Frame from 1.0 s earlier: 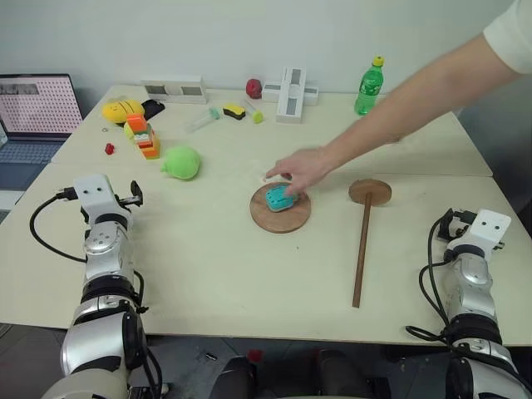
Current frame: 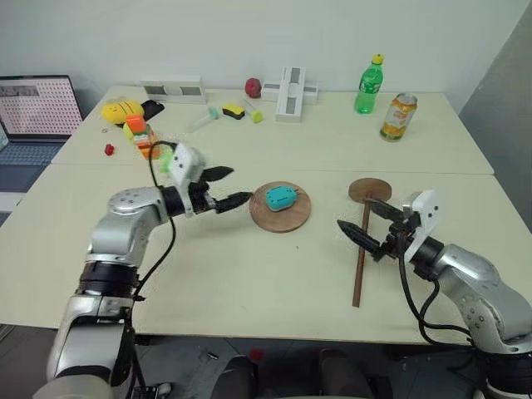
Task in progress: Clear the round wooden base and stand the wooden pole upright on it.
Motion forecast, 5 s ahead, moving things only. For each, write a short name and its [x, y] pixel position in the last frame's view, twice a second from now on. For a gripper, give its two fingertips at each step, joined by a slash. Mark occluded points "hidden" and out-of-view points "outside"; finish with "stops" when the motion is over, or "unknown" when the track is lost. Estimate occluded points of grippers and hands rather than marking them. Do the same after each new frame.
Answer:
teal plug adapter: [281, 198] [283, 197] [286, 195] [266, 195] [158, 199] [50, 204] [42, 220] hidden [42, 223] stops
left gripper: [253, 195]/[234, 170] [272, 200]/[258, 178] [282, 206]/[272, 186] [268, 208]/[258, 192] [166, 205]/[149, 199] [64, 203]/[40, 206] [52, 208]/[23, 221] [61, 145]/[18, 155] [265, 189]/[243, 162] [284, 221]/[270, 187] [294, 237]/[283, 199]
right gripper: [337, 220]/[366, 199] [323, 223]/[349, 201] [318, 222]/[345, 201] [308, 219]/[335, 197] [282, 223]/[301, 191] [256, 226]/[266, 186] [256, 225]/[266, 185] [278, 219]/[292, 183] [366, 206]/[393, 188] [360, 210]/[378, 200] [351, 212]/[357, 209]

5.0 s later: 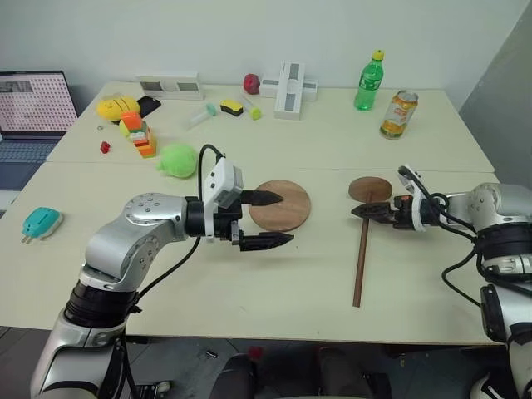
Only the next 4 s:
wooden pole with disc top: [366, 228] [341, 186] [311, 133] [280, 81] [284, 110] [281, 120] [280, 123] [274, 131] [265, 147]
left gripper: [294, 237]/[283, 199] [284, 233]/[269, 199] [273, 230]/[252, 200] [263, 227]/[236, 201] [254, 235]/[221, 218] [254, 230]/[222, 211] stops
right gripper: [351, 212]/[357, 209] [325, 175]/[334, 171] [296, 128]/[306, 123] [266, 81]/[278, 76] [273, 106]/[285, 102] [269, 116]/[283, 112] [269, 119]/[282, 116] [264, 127]/[277, 123] [254, 145]/[266, 140]

